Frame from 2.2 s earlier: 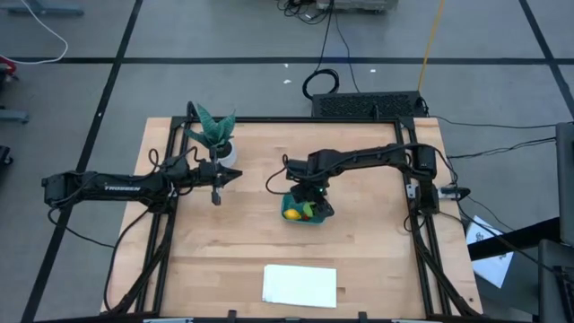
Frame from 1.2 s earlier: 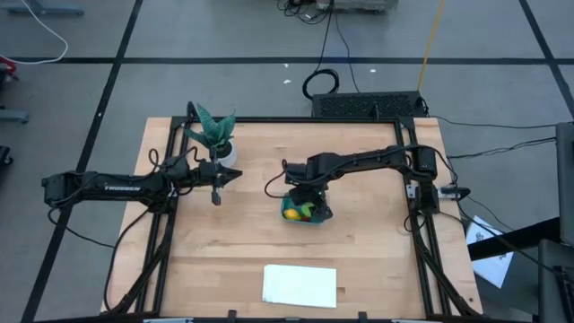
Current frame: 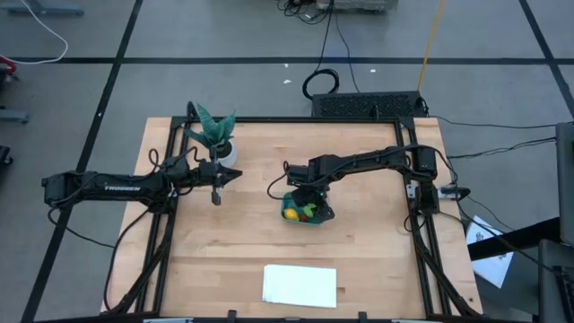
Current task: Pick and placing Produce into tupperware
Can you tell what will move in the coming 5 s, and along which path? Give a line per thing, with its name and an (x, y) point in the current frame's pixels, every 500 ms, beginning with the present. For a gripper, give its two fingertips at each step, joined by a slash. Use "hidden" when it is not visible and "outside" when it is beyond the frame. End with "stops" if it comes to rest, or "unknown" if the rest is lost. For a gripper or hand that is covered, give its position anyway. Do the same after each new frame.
robot's left gripper: (242, 172)/(243, 174) (242, 172)/(243, 174) (242, 172)/(243, 174) (242, 172)/(243, 174) (242, 172)/(243, 174) (242, 172)/(243, 174) (242, 172)/(243, 174) (242, 172)/(243, 174) (241, 165)/(241, 166) (234, 163)/(234, 164) (225, 163)/(225, 163)
robot's right gripper: (314, 215)/(310, 205) (313, 215)/(309, 205) (314, 214)/(310, 204) (313, 215)/(309, 203) (314, 215)/(310, 201) (315, 216)/(310, 202) (313, 209)/(309, 194) (311, 202)/(309, 193) (310, 191)/(310, 191) (316, 177)/(316, 177) (338, 172)/(338, 172)

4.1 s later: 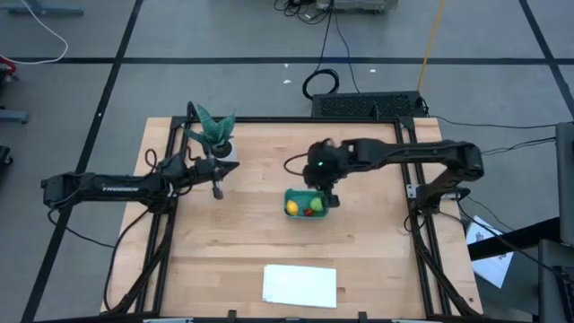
robot's left gripper: (240, 164)/(240, 164) (232, 164)/(232, 164) (224, 163)/(224, 163) (219, 167)/(219, 167) (219, 169)/(219, 169) (219, 168)/(219, 168) (218, 166)/(218, 166) (219, 167)/(219, 167) (220, 170)/(220, 170) stops
robot's right gripper: (310, 188)/(310, 188) (320, 176)/(320, 176) (342, 173)/(342, 173) (355, 179)/(355, 179) (355, 179)/(355, 179) (365, 178)/(365, 178) (365, 179)/(365, 179) (365, 182)/(365, 182) (363, 187)/(363, 187) stops

